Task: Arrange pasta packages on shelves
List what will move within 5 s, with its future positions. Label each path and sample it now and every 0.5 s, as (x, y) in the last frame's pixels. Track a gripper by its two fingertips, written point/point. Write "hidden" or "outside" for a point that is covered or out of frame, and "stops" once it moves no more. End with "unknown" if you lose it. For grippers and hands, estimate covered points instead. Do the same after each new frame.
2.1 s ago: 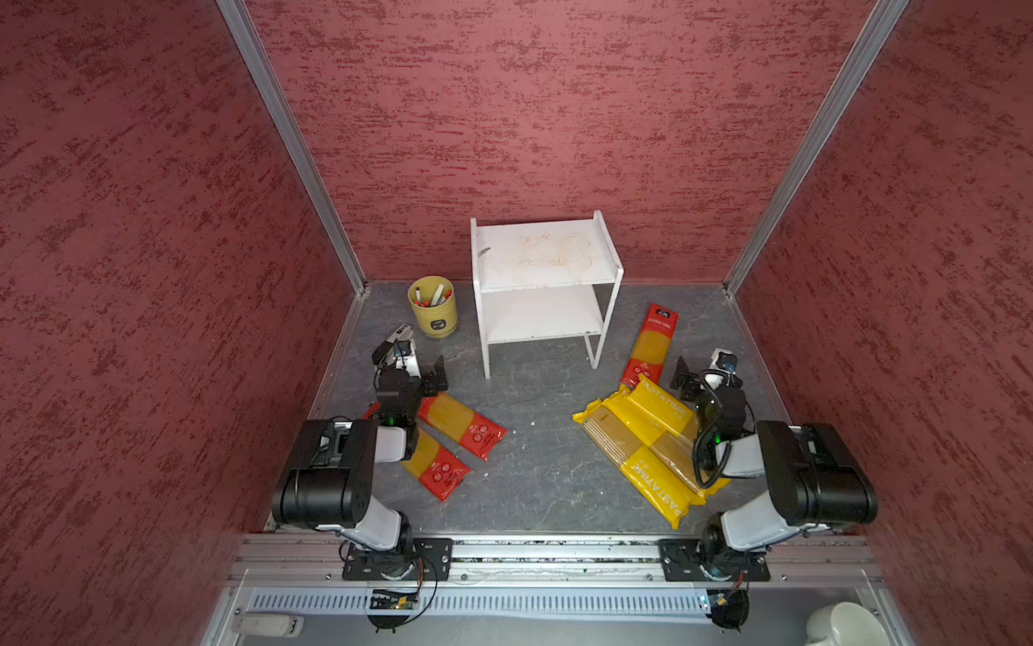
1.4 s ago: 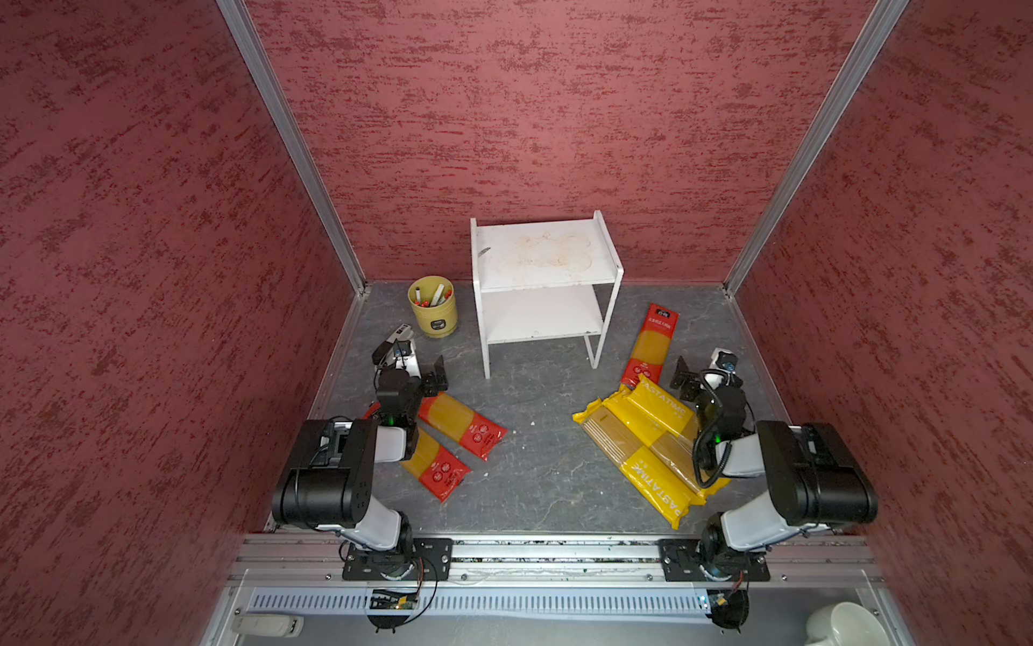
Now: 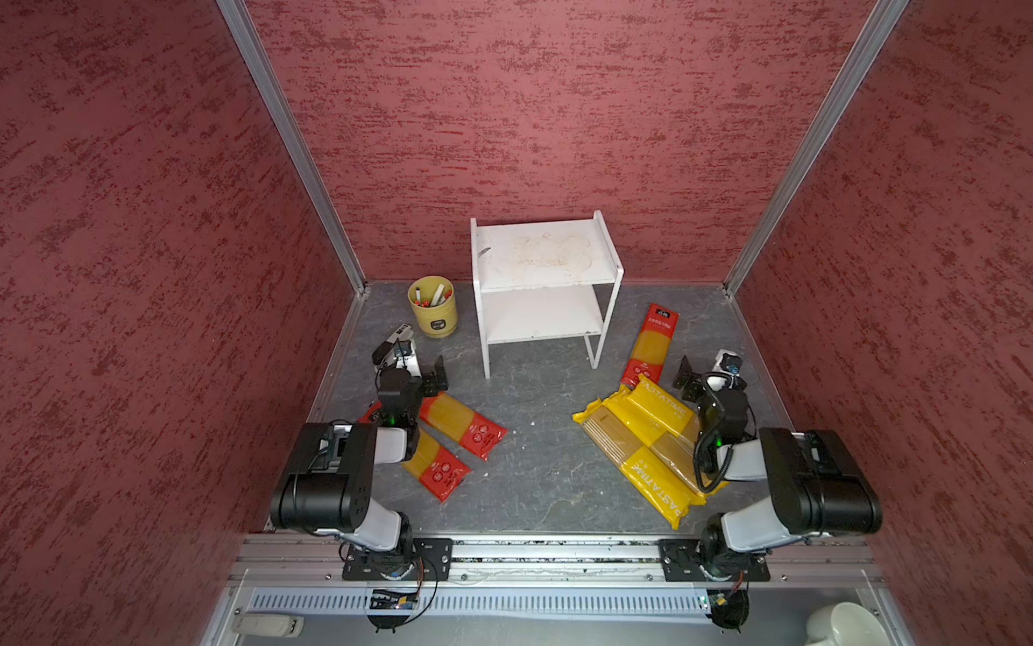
red spaghetti package: (449, 417) (449, 417) (449, 417) (449, 417) (449, 417) (449, 417) (448, 417) (447, 418) (472, 427) (504, 439) (514, 443)
robot's left gripper: (403, 360)/(440, 358) (411, 345)/(454, 340) (424, 374)/(456, 357) (479, 385)/(513, 378) (512, 411)/(548, 406) (458, 415)/(488, 397) (437, 430)/(466, 408) (442, 436)/(471, 415) (454, 428)/(484, 410) (486, 436)/(516, 424) (493, 452)/(508, 443)
robot's right gripper: (686, 358)/(724, 368) (711, 320)/(746, 340) (656, 339)/(678, 357) (618, 364)/(645, 377) (584, 402)/(610, 405) (527, 421)/(546, 420) (494, 422)/(511, 422) (494, 429)/(497, 430) (537, 439)/(537, 439) (548, 447)/(561, 449) (524, 439)/(535, 440)

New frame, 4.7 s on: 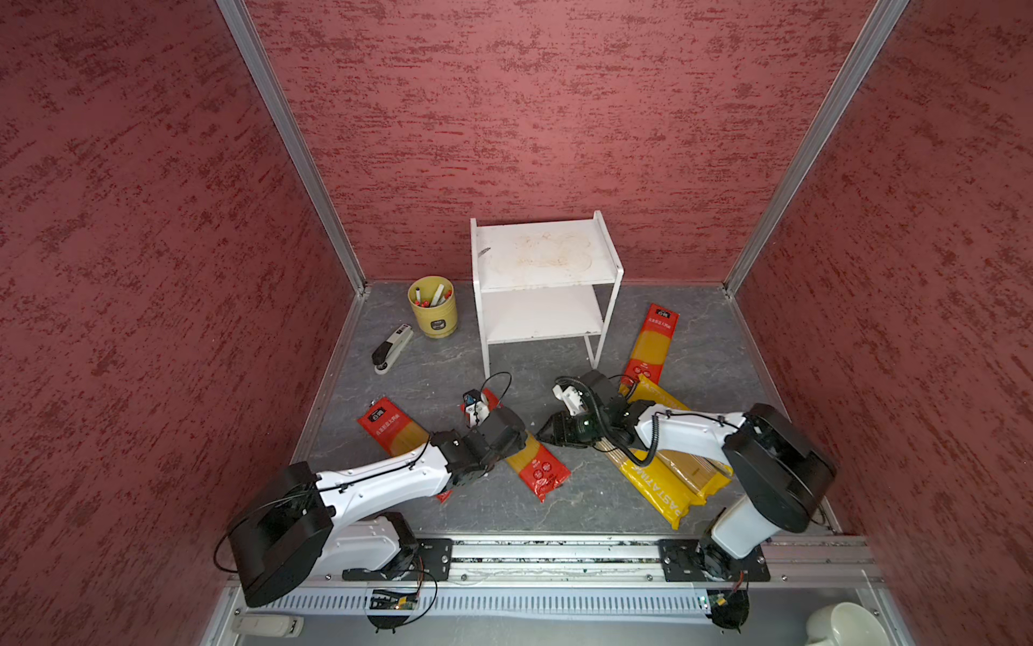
red spaghetti package: (515, 443) (514, 443) (519, 442) (534, 436) (532, 389) (521, 303) (503, 251) (505, 255) (506, 256) (500, 255) (492, 254)
robot's left gripper: (490, 441)/(517, 429) (495, 448)/(504, 441) (495, 437)/(502, 432) (487, 407)/(501, 400) (465, 380)/(483, 373) (470, 372)/(490, 366) (474, 367)/(493, 361) (483, 367)/(502, 362) stops
robot's right gripper: (537, 438)/(550, 440) (520, 438)/(529, 440) (523, 443)/(525, 444) (537, 439)/(538, 439) (536, 398)/(537, 398) (534, 295)/(534, 295) (511, 241)/(511, 242) (525, 248)/(533, 258) (520, 283)/(533, 295) (500, 291)/(504, 295) (490, 285)/(493, 288)

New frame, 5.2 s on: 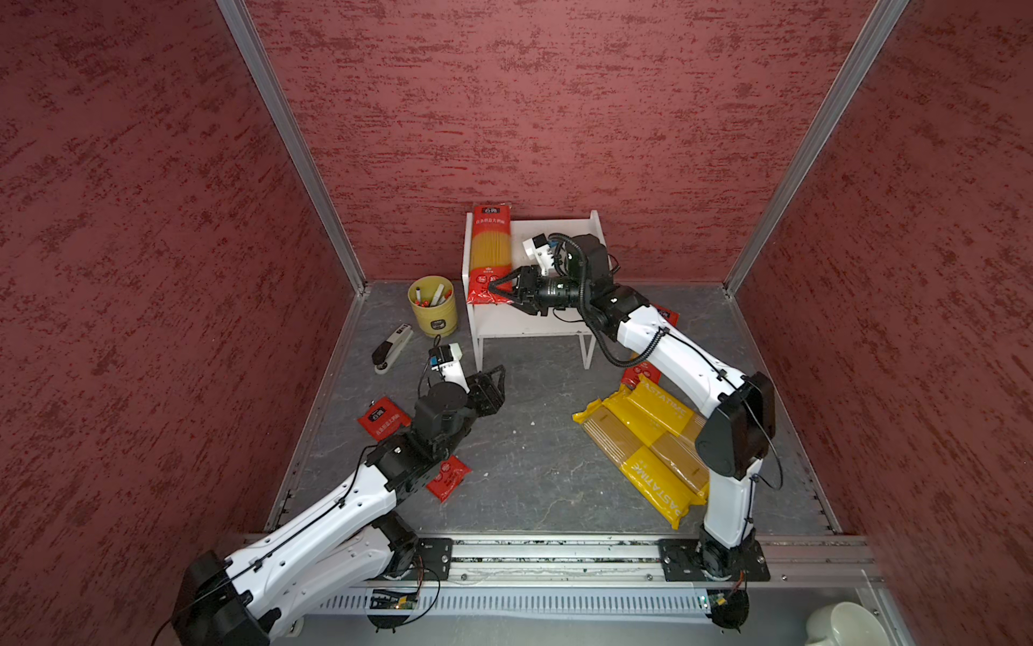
red spaghetti package: (415, 449) (415, 449) (415, 449) (415, 449) (415, 449) (428, 445) (502, 427) (503, 431) (502, 433) (505, 435) (523, 437)
robot's left gripper: (484, 374)/(503, 368) (479, 384)/(501, 377) (481, 417)/(507, 410) (413, 444)/(438, 422) (408, 457)/(431, 434) (420, 453)/(443, 432) (468, 429)/(495, 416) (470, 438)/(491, 425) (481, 446)/(492, 438) (487, 441)/(491, 438) (483, 422)/(497, 414)
robot's right gripper: (490, 287)/(497, 295) (516, 324)/(527, 332) (522, 413)/(537, 419) (471, 434)/(487, 434) (453, 464)/(468, 461) (468, 464)/(469, 464) (540, 454)/(540, 454) (528, 431)/(541, 434) (510, 430)/(521, 432) (508, 435)/(511, 436) (528, 443)/(530, 443)

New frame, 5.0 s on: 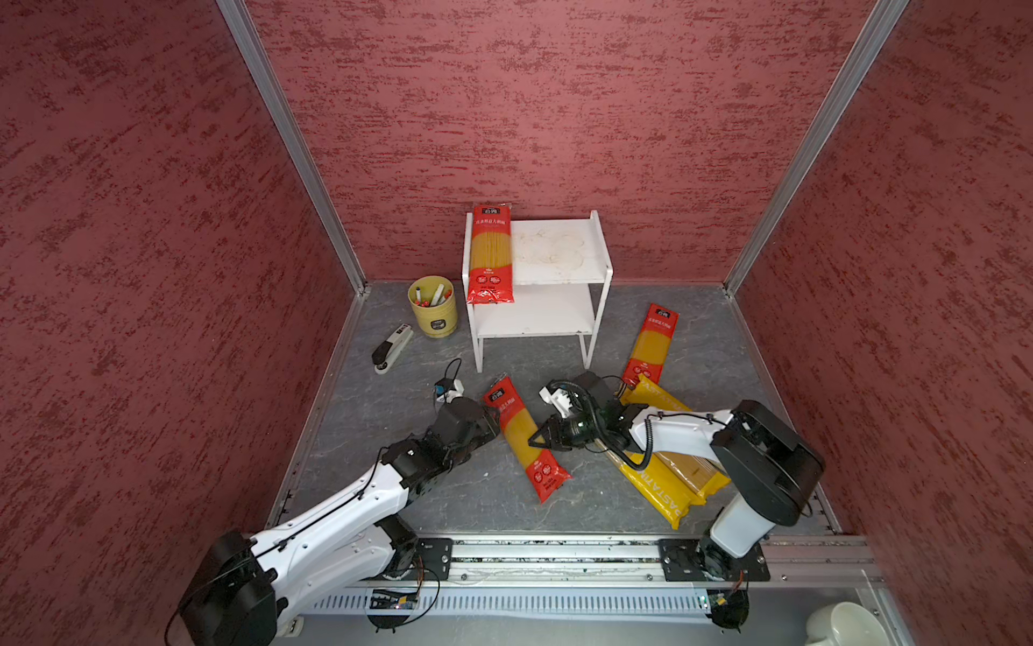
red spaghetti package: (525, 438) (544, 417) (571, 391) (558, 326) (544, 262) (530, 254) stops
robot's left gripper: (483, 420)/(498, 412) (479, 406)/(497, 399) (488, 389)/(508, 384) (495, 386)/(515, 382) (499, 385)/(519, 382) (499, 385)/(518, 382) (508, 384)/(528, 383) (523, 355)/(544, 355) (536, 381)/(557, 383) (538, 391)/(563, 392) (530, 399)/(557, 398)
robot's right gripper: (530, 442)/(532, 442) (549, 426)/(551, 426) (577, 403)/(579, 403) (584, 369)/(585, 369) (551, 272)/(552, 273) (537, 249)/(539, 252) (547, 255)/(560, 263) (575, 307)/(591, 311) (633, 356)/(649, 368) (652, 343)/(668, 359) (653, 347)/(666, 361)

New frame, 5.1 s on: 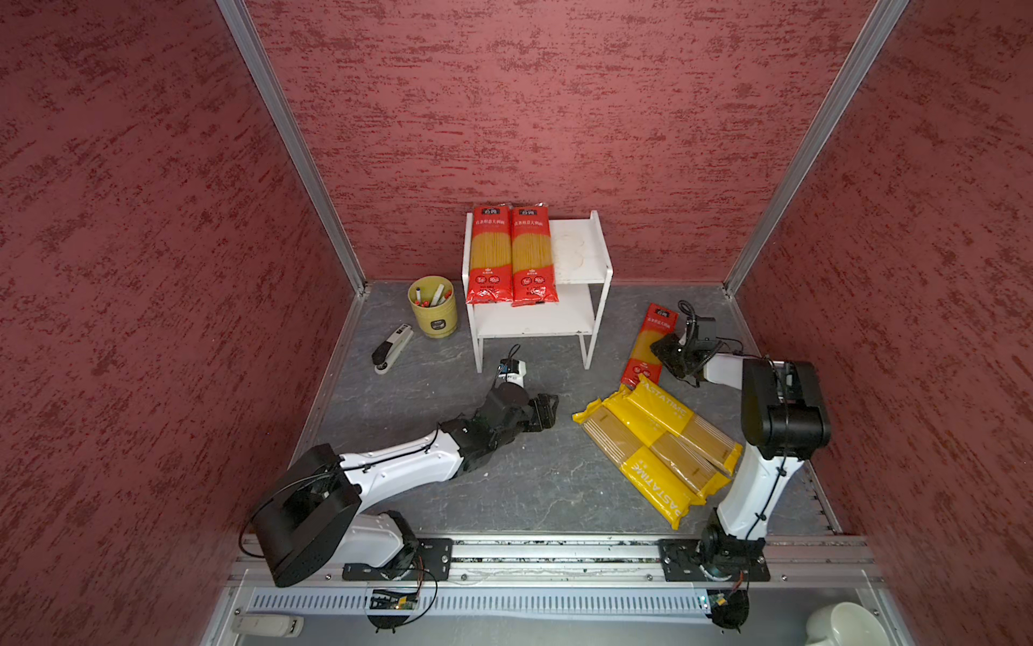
red spaghetti package: (649, 346) (644, 341) (654, 323) (649, 353) (635, 338) (620, 320) (588, 309) (584, 313) (582, 303) (584, 291) (581, 278)
robot's left gripper: (529, 401)/(557, 399) (527, 396)/(553, 393) (513, 386)/(536, 379) (541, 387)/(563, 384) (565, 387)/(587, 389) (582, 371)/(604, 380) (594, 351)/(602, 357) (588, 358)/(593, 359) (588, 334)/(592, 333) (588, 323)/(597, 317) (572, 323)/(588, 316)
robot's right gripper: (652, 346)/(662, 357) (651, 341)/(652, 342) (658, 319)/(659, 319) (652, 354)/(652, 354) (638, 335)/(638, 335) (629, 331)/(629, 331) (602, 320)/(602, 320) (605, 323)/(602, 322) (604, 351)/(607, 355) (599, 341)/(599, 342) (598, 318)/(597, 319)

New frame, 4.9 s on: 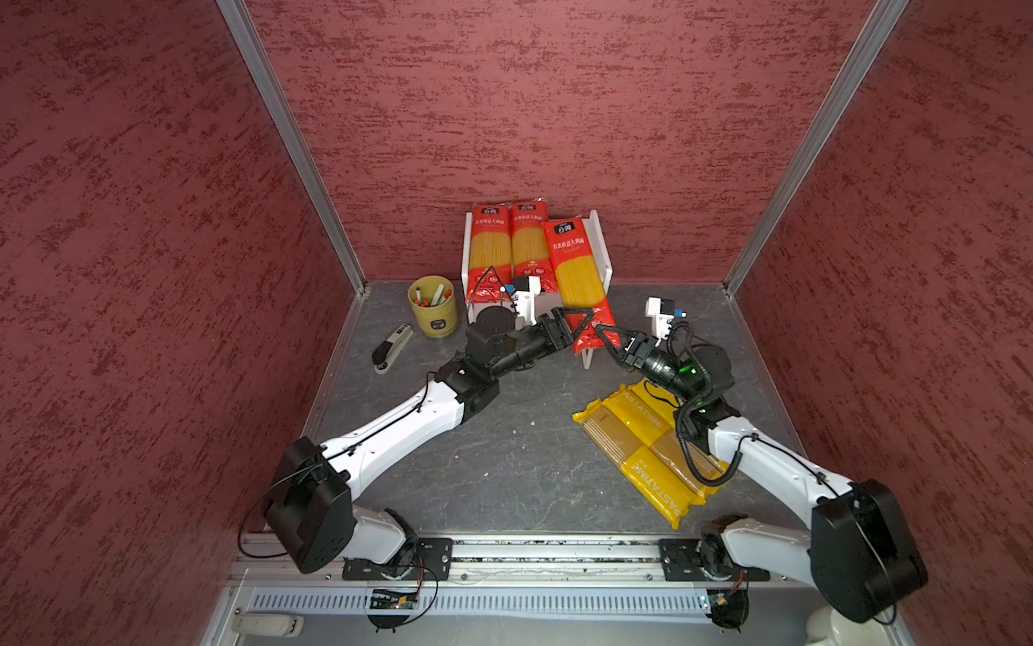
red spaghetti package: (581, 286) (577, 255) (573, 244) stops
yellow spaghetti package: (639, 462) (639, 462) (639, 462) (639, 462) (639, 462) (639, 462) (630, 464) (613, 467) (612, 467) (601, 468) (600, 468)
robot's left gripper: (577, 321)/(592, 313) (550, 353)/(572, 354) (533, 369)/(557, 370) (541, 382)/(567, 386) (556, 407)/(582, 413) (567, 421)/(594, 427) (568, 420)/(594, 426) (559, 413)/(586, 417) (562, 433)/(588, 440) (557, 431)/(583, 435) (547, 435)/(573, 437)
robot's right gripper: (598, 326)/(598, 327) (589, 278)/(589, 280) (583, 271)/(582, 276) (589, 303)/(590, 315) (611, 397)/(626, 408) (622, 430)/(641, 440) (609, 438)/(628, 447) (571, 423)/(590, 431) (589, 445)/(610, 447) (575, 438)/(577, 439) (567, 430)/(590, 431)

